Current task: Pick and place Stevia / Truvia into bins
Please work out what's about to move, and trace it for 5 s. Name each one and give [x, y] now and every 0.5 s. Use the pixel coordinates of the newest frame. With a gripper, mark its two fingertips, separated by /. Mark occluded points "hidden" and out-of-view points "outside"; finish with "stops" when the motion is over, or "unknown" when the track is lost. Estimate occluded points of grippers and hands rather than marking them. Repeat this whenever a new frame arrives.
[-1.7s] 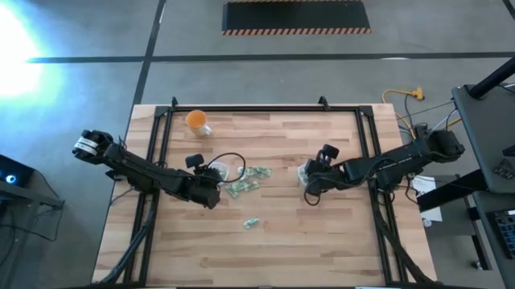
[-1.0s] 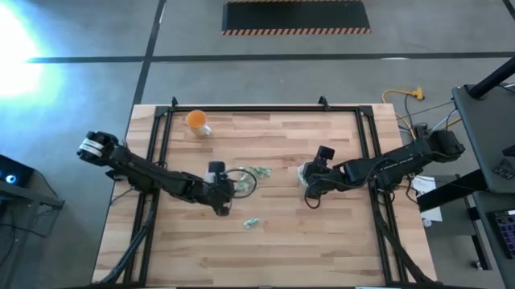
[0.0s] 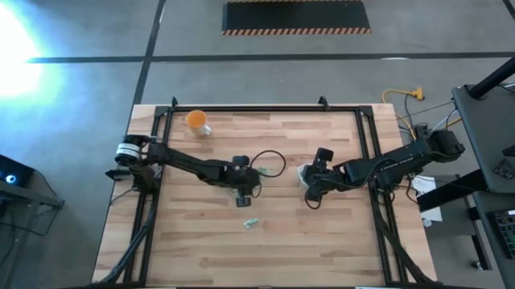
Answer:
robot's left gripper: [254, 179]/[254, 186] [252, 183]/[252, 189] [253, 183]/[253, 186] [255, 179]/[255, 180] [229, 165]/[229, 165] [215, 170]/[215, 170] [217, 170]/[218, 172] [216, 166]/[219, 174] [211, 166]/[214, 174] stops
robot's right gripper: [305, 173]/[306, 168] [305, 173]/[306, 169] [305, 173]/[306, 169] [305, 173]/[306, 169] [305, 172]/[306, 170] [304, 173]/[305, 170] [304, 172]/[304, 170] [282, 200]/[281, 197] [262, 222]/[259, 214] [255, 229]/[250, 219] [254, 226]/[251, 221]

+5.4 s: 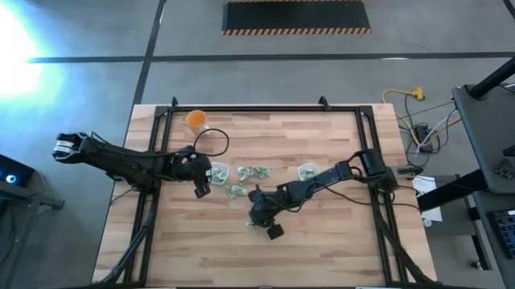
green and white sweetener packet: [253, 222] hidden hidden [307, 172] stops
robot's left gripper: [209, 167]/[212, 175] [209, 167]/[213, 175] [210, 167]/[214, 175] [214, 167]/[217, 174] [216, 166]/[219, 174] [225, 166]/[227, 174] [243, 164]/[244, 173] [258, 159]/[258, 168] [260, 161]/[260, 169] stops
robot's right gripper: [253, 224]/[253, 223] [267, 198]/[267, 198] [297, 178]/[297, 178] [308, 174]/[308, 174] [309, 172]/[310, 171] [309, 174]/[310, 169] [306, 176]/[307, 170] stops

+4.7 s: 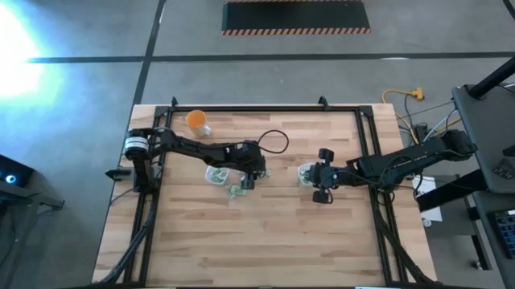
robot's left gripper: [262, 164]/[262, 172] [261, 164]/[261, 171] [261, 167]/[261, 168] [260, 163]/[260, 163] [234, 164]/[234, 164] [217, 167]/[217, 167] [214, 170]/[215, 170] [212, 167]/[214, 173] [210, 166]/[212, 173] [209, 169]/[211, 175] [208, 173]/[210, 180]
robot's right gripper: [305, 177]/[306, 173] [305, 177]/[306, 173] [305, 177]/[306, 173] [305, 177]/[305, 174] [305, 177]/[305, 174] [304, 176]/[304, 174] [301, 176]/[302, 173] [287, 183]/[287, 179] [264, 192]/[263, 187] [244, 199]/[243, 190] [241, 199]/[240, 190]

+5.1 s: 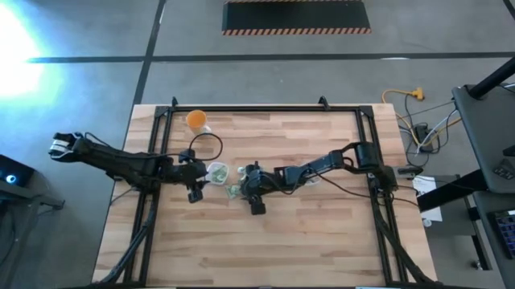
green and white sweetener packet: [238, 190] [238, 190] [241, 189] [257, 180] [274, 172] [293, 172] [309, 174] stops
robot's left gripper: [208, 173]/[210, 180] [209, 173]/[210, 180] [209, 173]/[210, 180] [209, 173]/[211, 180] [210, 172]/[211, 179] [213, 171]/[215, 178] [214, 171]/[215, 178] [213, 171]/[215, 178] [221, 182]/[220, 189] [235, 187]/[233, 194] [234, 193]/[231, 199]
robot's right gripper: [241, 198]/[240, 190] [243, 195]/[242, 188] [243, 192]/[242, 190] [249, 185]/[249, 184] [275, 173]/[276, 172] [306, 170]/[307, 169] [313, 178]/[313, 178] [312, 178]/[313, 174] [306, 176]/[307, 170] stops

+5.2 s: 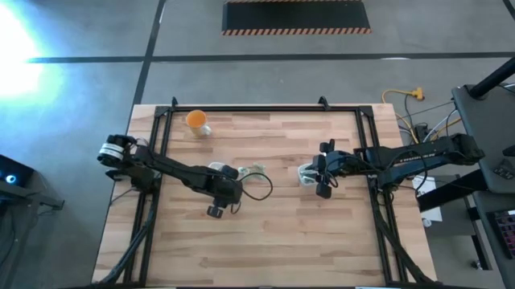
robot's left gripper: [233, 193]/[231, 200] [233, 194]/[231, 201] [234, 197]/[233, 198] [242, 188]/[242, 188] [225, 164]/[225, 164] [220, 167]/[220, 167] [221, 172]/[221, 172] [220, 168]/[221, 176] [215, 163]/[217, 171] [213, 158]/[216, 167] [213, 159]/[215, 168]
robot's right gripper: [305, 175]/[306, 171] [305, 174]/[305, 171] [304, 174]/[305, 171] [304, 175]/[305, 171] [304, 174]/[304, 171] [304, 174]/[304, 171] [303, 174]/[304, 171] [298, 173]/[298, 169] [273, 174]/[274, 169] [255, 165]/[256, 159] [254, 167]/[255, 163]

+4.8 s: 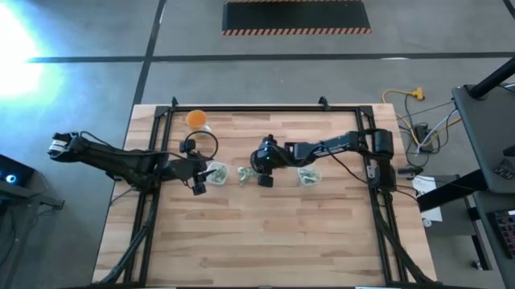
robot's right gripper: [255, 167]/[255, 163] [256, 166]/[257, 162] [259, 167]/[259, 163] [260, 166]/[260, 166] [262, 162]/[262, 162] [285, 160]/[285, 160] [305, 167]/[305, 167] [309, 170]/[309, 170] [306, 172]/[308, 167] [279, 168]/[280, 161] [259, 172]/[261, 165]

